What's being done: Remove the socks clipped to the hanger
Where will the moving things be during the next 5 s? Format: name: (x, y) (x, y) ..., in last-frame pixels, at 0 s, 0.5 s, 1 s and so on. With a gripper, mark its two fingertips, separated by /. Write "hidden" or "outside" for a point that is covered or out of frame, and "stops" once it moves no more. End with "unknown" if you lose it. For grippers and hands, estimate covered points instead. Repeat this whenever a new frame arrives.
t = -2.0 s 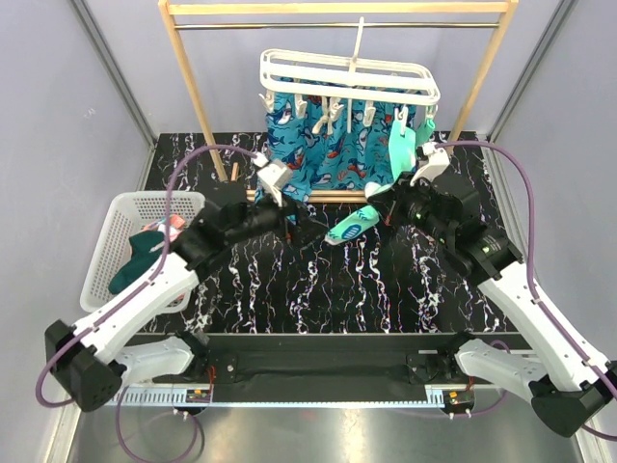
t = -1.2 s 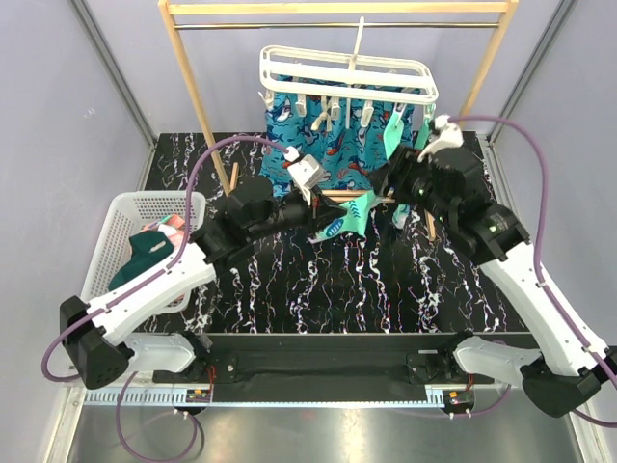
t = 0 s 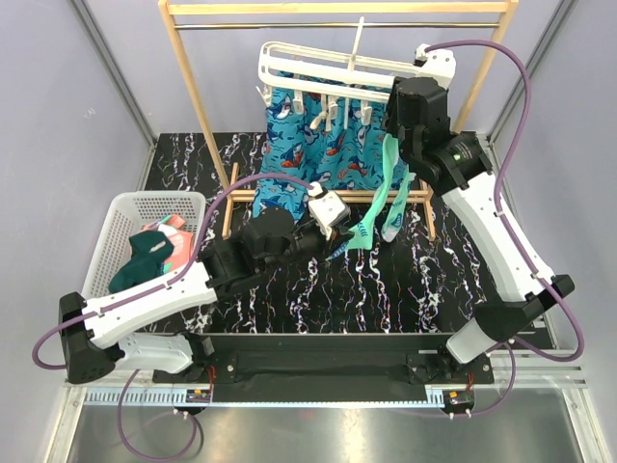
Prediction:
mint green sock: (374, 200) (373, 202) (372, 203) (371, 204) (372, 204) (342, 271) (361, 254) (333, 248) (223, 209) (162, 246) (148, 250)
mint green sock: (404, 189) (408, 171) (407, 176) (407, 172) (408, 176) (411, 170) stops
robot's left gripper: (353, 233)/(353, 233) (354, 235)/(354, 235) (354, 236)/(354, 236) (356, 238)/(356, 238) (356, 239)/(356, 239) (356, 241)/(356, 241) (356, 241)/(356, 241) (343, 234)/(343, 234) (185, 170)/(185, 170) (140, 230)/(145, 225) (143, 219)/(165, 193)
robot's right gripper: (394, 109)/(415, 113) (397, 107)/(414, 110) (399, 105)/(411, 108) (400, 106)/(407, 108) (402, 107)/(407, 108) (401, 102)/(416, 105) (398, 144)/(439, 153) (411, 212)/(447, 219) (408, 217)/(442, 223) (411, 220)/(445, 226) (413, 223)/(447, 228)

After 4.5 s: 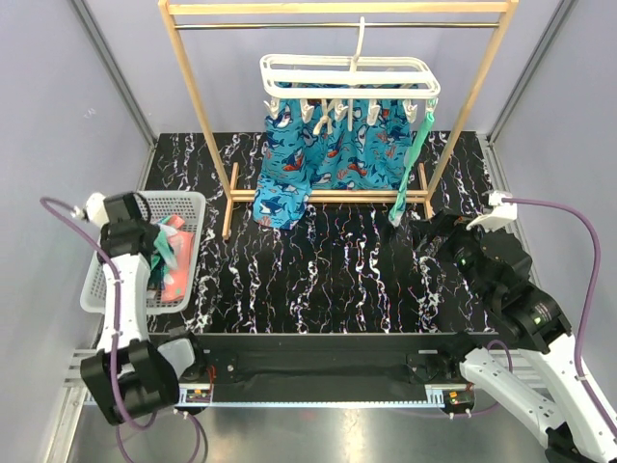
mint green sock: (162, 249) (148, 250) (133, 251) (141, 251) stops
mint green sock: (412, 168) (412, 166) (413, 164) (414, 162) (413, 158) (407, 156) (399, 166) (397, 173) (400, 184) (402, 190) (400, 191)
robot's left gripper: (141, 238)/(146, 231) (146, 213)/(170, 188) (258, 201)/(287, 197) (292, 214)/(320, 223) (288, 209)/(314, 218) (303, 214)/(326, 224) (339, 216)/(362, 233) (350, 224)/(370, 243) (365, 240)/(365, 240) stops
robot's right gripper: (412, 221)/(445, 226) (412, 223)/(446, 228) (391, 213)/(426, 218) (389, 203)/(417, 208) (403, 206)/(409, 207) (406, 204)/(406, 204) (390, 214)/(390, 214) (376, 222)/(376, 222) (384, 210)/(399, 218) (430, 132)/(457, 138) (434, 106)/(457, 107)

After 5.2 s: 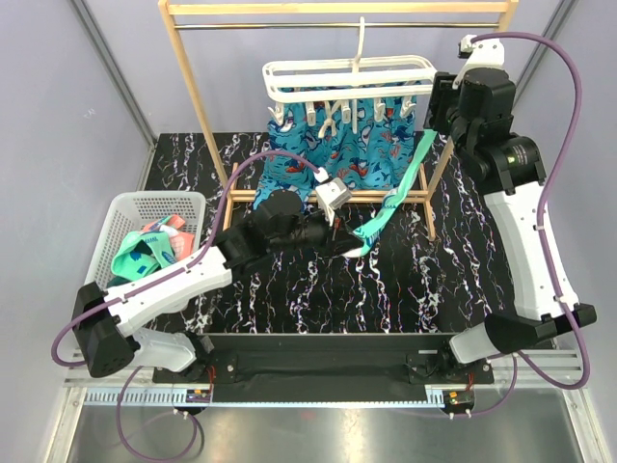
mint green sock: (399, 189) (399, 189) (399, 189) (400, 189) (368, 232) (362, 252) (298, 225) (208, 205) (169, 230) (168, 244) (166, 243)
robot's left gripper: (363, 241)/(363, 241) (362, 241)/(362, 241) (362, 241)/(362, 241) (363, 241)/(363, 241) (362, 241)/(362, 241) (360, 242)/(360, 242) (338, 224)/(338, 224) (191, 185)/(191, 184) (106, 190)/(106, 190) (158, 231)/(159, 231) (129, 209)/(158, 185)
robot's right gripper: (433, 105)/(459, 106) (429, 104)/(451, 105) (427, 100)/(449, 101) (432, 97)/(443, 98) (440, 97)/(440, 97) (429, 107)/(457, 110) (423, 177)/(458, 182) (415, 221)/(448, 225) stops

